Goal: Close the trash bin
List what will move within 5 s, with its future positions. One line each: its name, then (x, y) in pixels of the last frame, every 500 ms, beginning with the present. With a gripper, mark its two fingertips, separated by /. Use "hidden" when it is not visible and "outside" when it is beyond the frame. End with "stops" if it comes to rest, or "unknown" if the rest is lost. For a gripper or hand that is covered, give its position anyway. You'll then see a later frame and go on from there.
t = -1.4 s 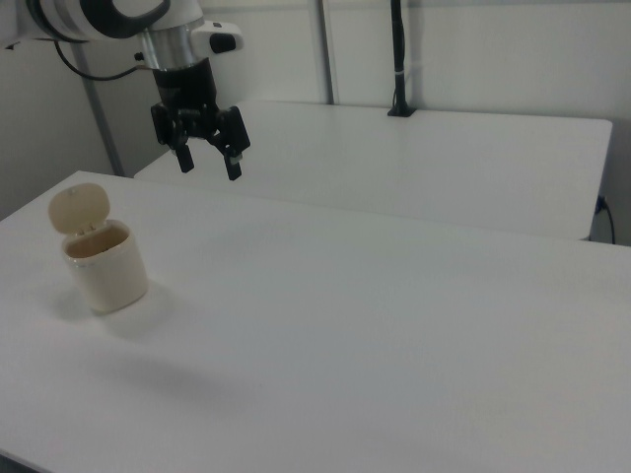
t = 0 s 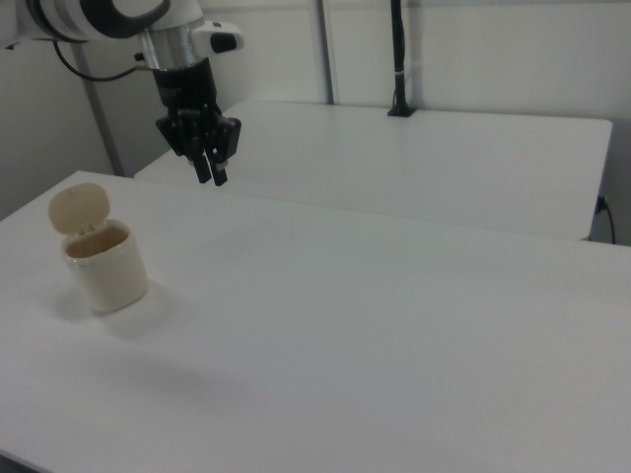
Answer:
cream trash bin lid: (79, 209) (79, 209) (79, 209) (79, 209) (79, 209) (79, 209) (82, 215) (89, 226) (93, 234) (96, 239) (96, 239)
gripper: (224, 183)/(208, 181) (213, 185)/(210, 185) (159, 164)/(156, 164) (102, 155)/(99, 155) (57, 167)/(54, 167) (66, 175)/(64, 176) (87, 191)/(84, 192) (95, 216)/(92, 217) (102, 242)/(99, 243) (104, 242)/(101, 243) (136, 208)/(133, 209)

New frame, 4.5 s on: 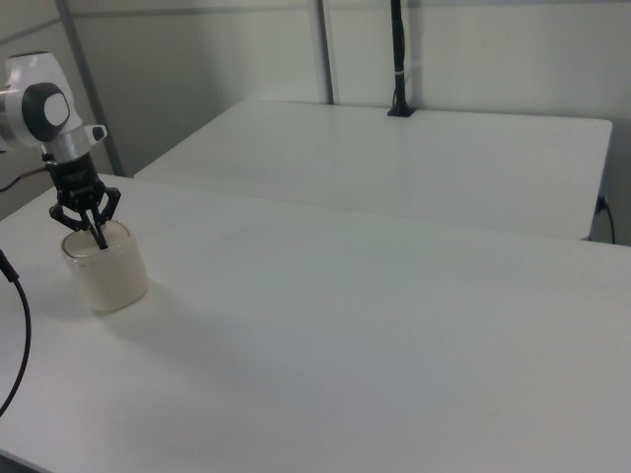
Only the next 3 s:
gripper: (104, 242)/(101, 243) (135, 209)/(132, 210) (208, 191)/(204, 191) (219, 189)/(218, 189) (212, 184)/(202, 183) (223, 180)/(183, 176) unknown

